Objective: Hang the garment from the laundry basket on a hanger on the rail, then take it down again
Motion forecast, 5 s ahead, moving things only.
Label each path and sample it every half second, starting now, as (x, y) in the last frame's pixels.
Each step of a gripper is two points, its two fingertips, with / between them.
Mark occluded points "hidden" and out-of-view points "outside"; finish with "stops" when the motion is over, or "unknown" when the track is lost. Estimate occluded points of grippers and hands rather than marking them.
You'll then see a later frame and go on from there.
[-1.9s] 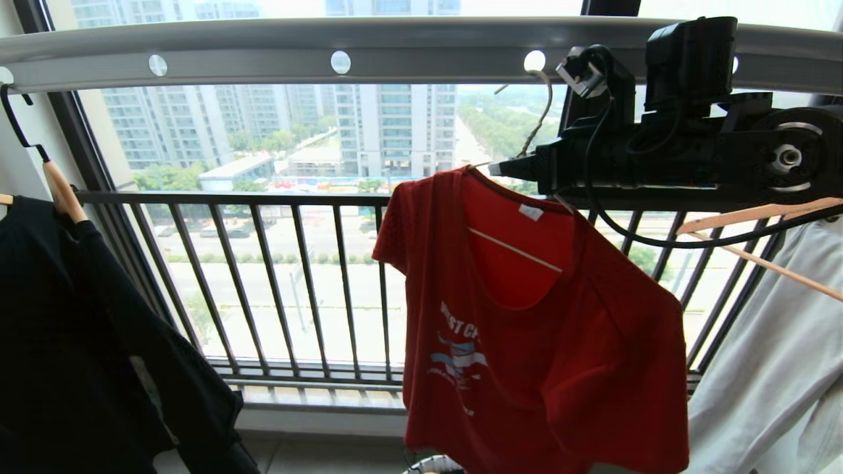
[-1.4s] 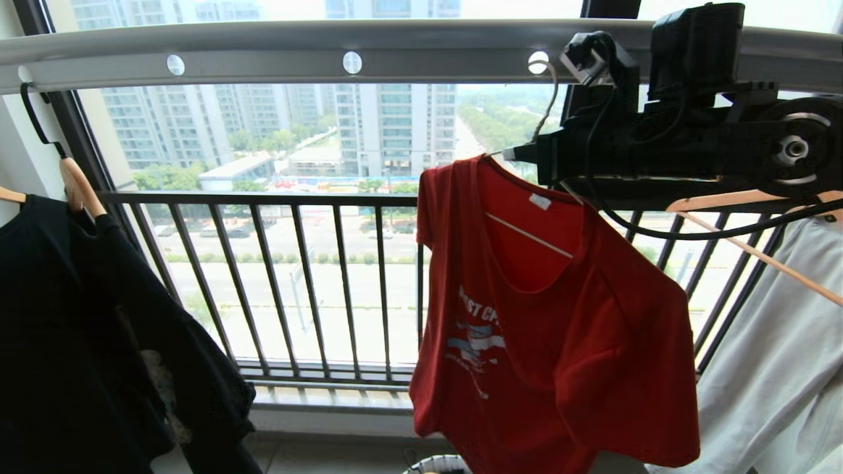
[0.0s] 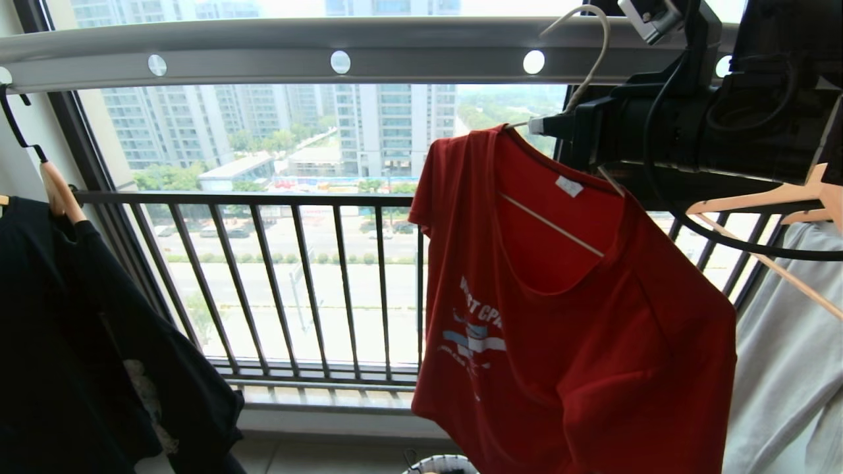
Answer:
red printed T-shirt: (574, 323) (606, 341) (598, 397) (558, 422) (539, 425) (525, 425) (530, 413) stops
cream wire hanger: (578, 169) (609, 185) (602, 257) (563, 297) (540, 308) (523, 313) (528, 301) (523, 303) stops
robot's left gripper: outside outside outside outside outside (61, 371)/(64, 372) (335, 301)/(337, 302) (407, 307)/(427, 312) (397, 289)/(451, 297) (392, 287)/(458, 296) (364, 267)/(432, 276)
robot's right gripper: (537, 122)/(540, 121) (568, 126)/(570, 126) (554, 216)/(557, 215) (511, 235)/(514, 234) (490, 253)/(492, 252) (484, 262)/(486, 261) (491, 247)/(493, 246) (483, 251)/(485, 250) (478, 254)/(481, 253) stops

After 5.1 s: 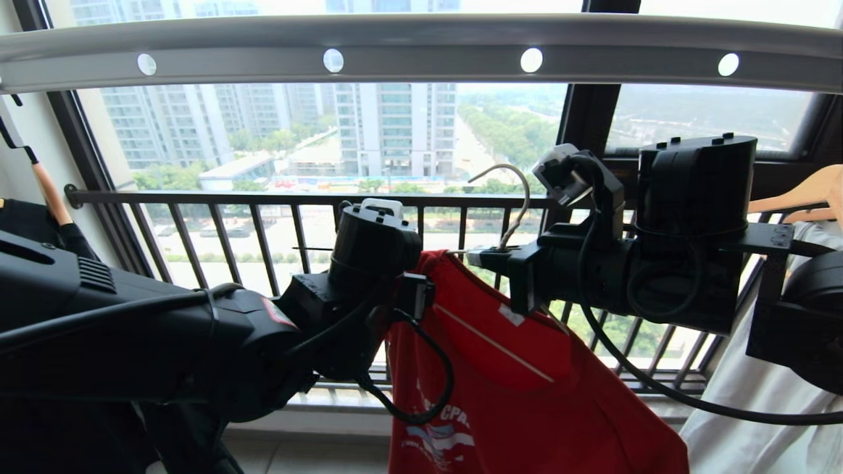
red printed T-shirt: (527, 416) (516, 412) (505, 407) (496, 403) (501, 403) (508, 406) (499, 403) (488, 397) (484, 399) (482, 405) (475, 414)
cream wire hanger: (519, 304) (516, 303) (514, 302) (511, 302) (509, 302) (512, 303) (510, 303) (507, 303) (502, 308) (497, 315) (486, 307)
robot's left gripper: (362, 266)/(430, 275) (376, 267)/(413, 272) (390, 259)/(392, 259) (347, 231)/(350, 231) (357, 233)/(359, 233) (373, 260)/(375, 259) (368, 254)/(370, 253) (355, 237)/(356, 236) (359, 235)/(360, 234) (359, 241)/(360, 240) (363, 259)/(364, 259)
robot's right gripper: (474, 253)/(476, 251) (474, 253)/(477, 251) (481, 251)/(483, 250) (482, 253)/(484, 251) (481, 254)/(484, 253) (482, 253)/(485, 252) (483, 252)/(485, 251) (483, 253)/(486, 251) (479, 260)/(481, 258) (469, 269)/(471, 268) (471, 263)/(473, 262)

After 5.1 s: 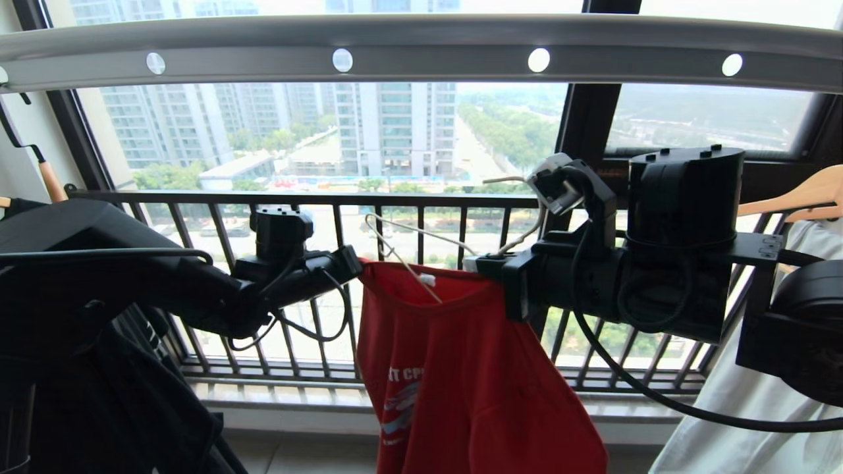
red printed T-shirt: (474, 415) (466, 431) (410, 428) (417, 430) (422, 443) (415, 452) (414, 455) (419, 460) hidden hidden hidden
cream wire hanger: (485, 305) (474, 283) (478, 265) (487, 259) (490, 256) (492, 255) (492, 254) (493, 254) (493, 253) (495, 253) (498, 245)
robot's left gripper: (365, 262)/(367, 262) (408, 295)/(410, 295) (424, 314)/(426, 314) (427, 327)/(429, 327) (412, 346)/(414, 346) (410, 367)/(412, 368) (411, 370)/(414, 372) (397, 367)/(426, 381) (384, 375)/(425, 394) (385, 378)/(435, 390) (390, 366)/(415, 374)
robot's right gripper: (472, 259)/(474, 257) (467, 233)/(470, 233) (475, 222)/(477, 221) (480, 219)/(483, 218) (485, 214)/(487, 213) (487, 212)/(489, 211) (487, 211)/(490, 211) (487, 212)/(490, 211) (488, 211)/(490, 210) (488, 210)/(491, 209) (491, 220)/(493, 219)

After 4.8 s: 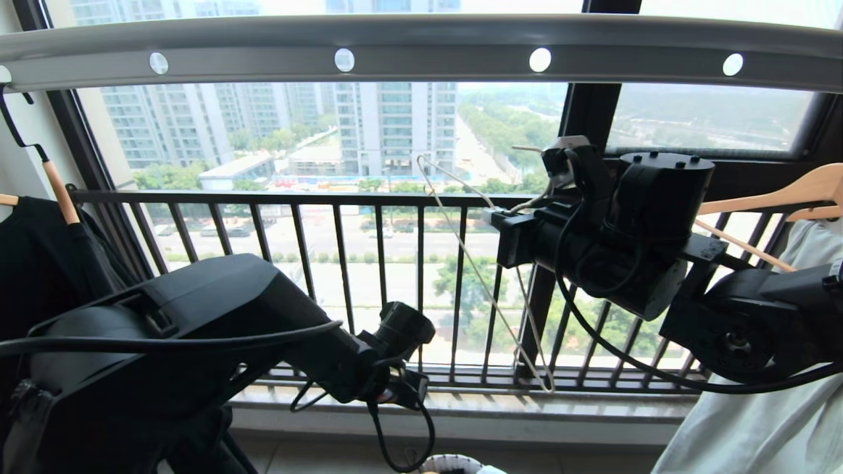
cream wire hanger: (495, 254) (501, 231) (507, 209) (519, 188) (539, 173) (530, 171) (515, 175) (521, 174) (525, 171) (526, 174) (536, 185)
robot's left gripper: (390, 380)/(424, 390) (384, 338)/(387, 338) (353, 287)/(356, 287) (331, 264)/(333, 265) (326, 258)/(329, 258) (320, 251)/(322, 251) (312, 244)/(315, 244) (311, 243)/(314, 243) (307, 240)/(310, 241) stops
robot's right gripper: (489, 212)/(492, 212) (493, 220)/(496, 219) (511, 180)/(514, 180) (512, 148)/(515, 147) (555, 139)/(559, 138) (531, 134)/(534, 133) (508, 137)/(511, 136) (516, 139)/(519, 138) (517, 136)/(520, 135) (518, 140)/(521, 139) (521, 144)/(524, 143)

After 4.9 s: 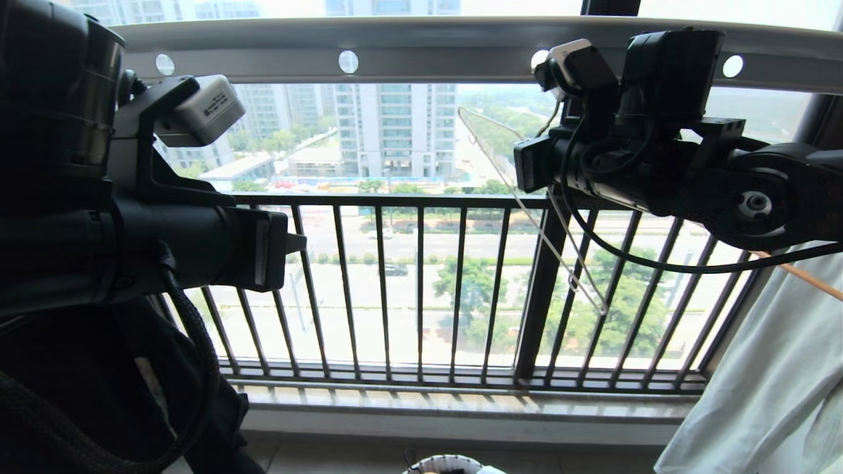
cream wire hanger: (533, 180) (552, 217) (540, 215) (527, 210) (526, 206) (529, 207) (558, 210) (542, 216) (553, 220) (548, 224) (539, 228)
robot's left gripper: (303, 237)/(306, 237) (301, 235)/(304, 235) (317, 255)/(319, 256) (316, 315)/(319, 316) (100, 292)/(104, 292) outside outside outside outside stops
robot's right gripper: (520, 144)/(523, 143) (511, 153)/(545, 141) (558, 175)/(621, 151) (771, 186)/(811, 168) outside outside outside outside outside stops

